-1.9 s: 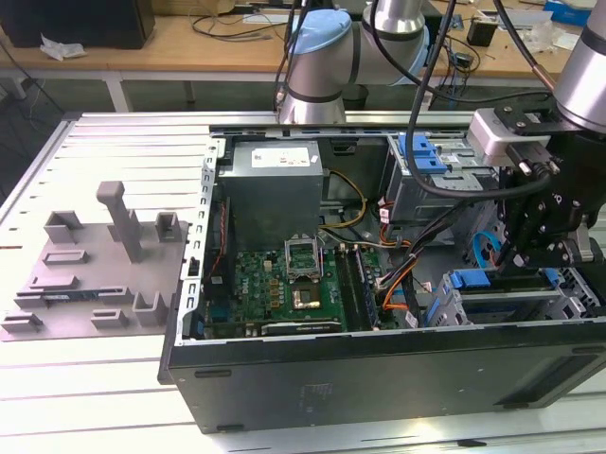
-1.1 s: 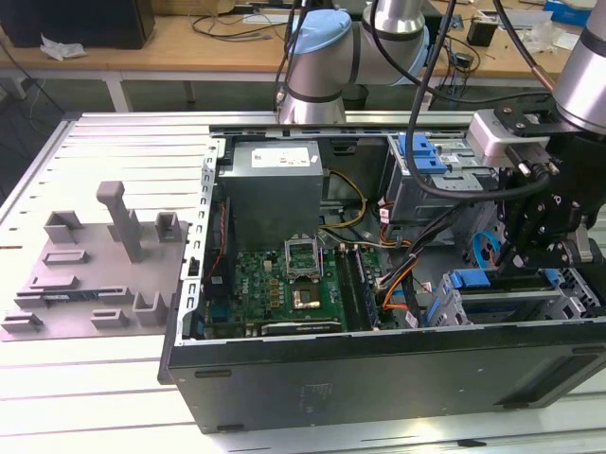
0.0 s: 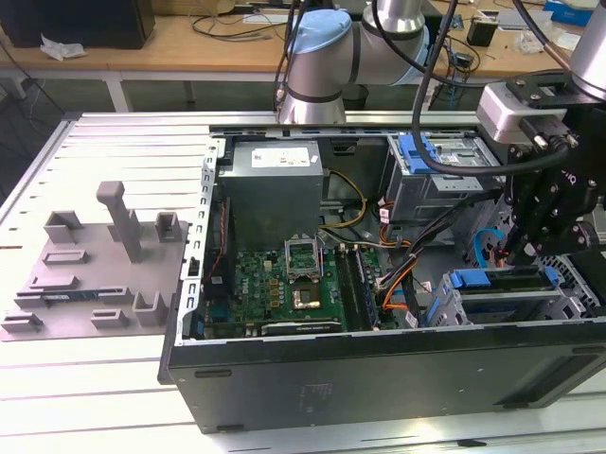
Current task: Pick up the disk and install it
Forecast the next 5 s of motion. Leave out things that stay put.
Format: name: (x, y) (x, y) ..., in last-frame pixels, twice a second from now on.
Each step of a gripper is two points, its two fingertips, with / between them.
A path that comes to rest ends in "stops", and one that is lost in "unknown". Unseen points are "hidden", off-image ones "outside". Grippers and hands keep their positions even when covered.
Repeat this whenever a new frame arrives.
gripper: (512, 250)/(519, 261) (512, 250)/(519, 261) (512, 251)/(518, 262) (513, 254)/(516, 259) (513, 255)/(515, 260) (512, 256)/(515, 261) (511, 258)/(513, 263) stops

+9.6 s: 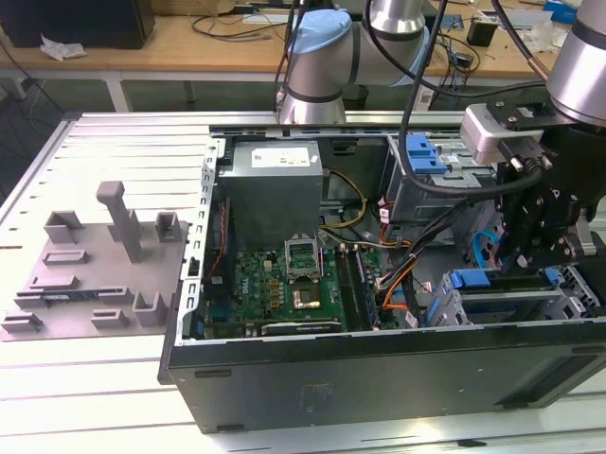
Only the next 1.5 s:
gripper: (504, 255)/(513, 272) (507, 247)/(516, 263) (504, 235)/(513, 250) (506, 227)/(516, 241)

